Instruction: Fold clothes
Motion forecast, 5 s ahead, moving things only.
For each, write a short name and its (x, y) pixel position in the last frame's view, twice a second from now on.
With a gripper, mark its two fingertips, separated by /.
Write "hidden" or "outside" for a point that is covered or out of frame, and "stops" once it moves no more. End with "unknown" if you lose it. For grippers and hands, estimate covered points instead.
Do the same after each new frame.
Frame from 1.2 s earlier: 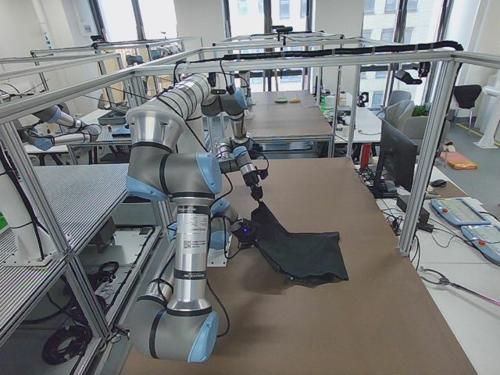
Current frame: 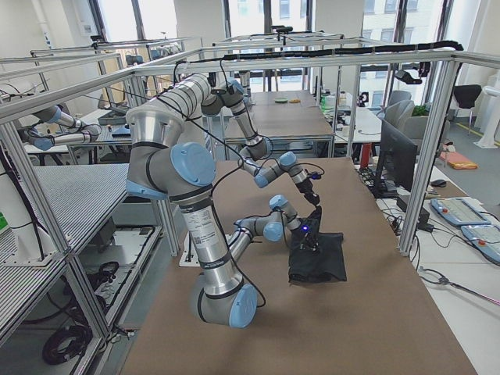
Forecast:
black t-shirt: (316, 255) (318, 256) (320, 257) (321, 258) (321, 257) (323, 258) (325, 260) stops
left gripper: (321, 253)/(320, 252) (326, 256)/(325, 255) (332, 259)/(330, 257) (338, 262)/(337, 260) (346, 265)/(344, 263) (351, 268)/(350, 267) (356, 272)/(355, 271) (365, 291)/(363, 289) (371, 309)/(370, 307) outside outside
right gripper: (319, 208)/(318, 206) (327, 213)/(326, 211) (335, 218)/(334, 215) (338, 220)/(337, 217) (338, 220)/(337, 218) (337, 216)/(336, 214) (336, 210)/(335, 208) (332, 199)/(331, 197) (324, 182)/(323, 181) (315, 166)/(315, 165) (307, 150)/(307, 148)

